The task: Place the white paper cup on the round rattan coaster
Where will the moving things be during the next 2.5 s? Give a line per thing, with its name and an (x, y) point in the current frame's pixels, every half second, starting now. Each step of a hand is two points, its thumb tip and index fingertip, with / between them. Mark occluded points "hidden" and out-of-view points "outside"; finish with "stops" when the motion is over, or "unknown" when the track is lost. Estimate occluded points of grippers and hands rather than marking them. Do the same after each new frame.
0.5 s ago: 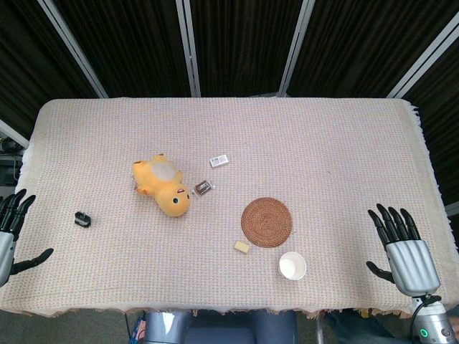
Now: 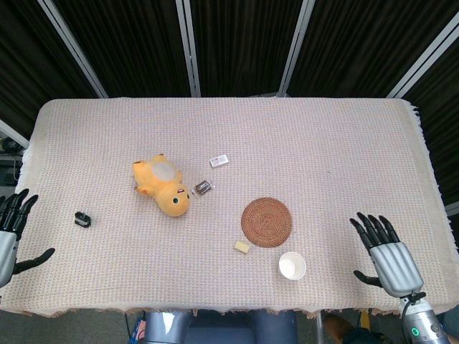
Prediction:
white paper cup: (293, 266) (293, 266) (288, 271) (281, 252) (275, 221) (272, 212)
left robot hand: (54, 249)/(37, 196) (55, 247)/(40, 193) (51, 245)/(34, 191) (50, 244)/(33, 190) (49, 241)/(31, 188) (48, 241)/(30, 187)
right robot hand: (354, 272)/(351, 219) (316, 283)/(290, 237) (293, 282)/(273, 248) (284, 262)/(271, 230) (277, 233)/(268, 200) (276, 231)/(267, 189)

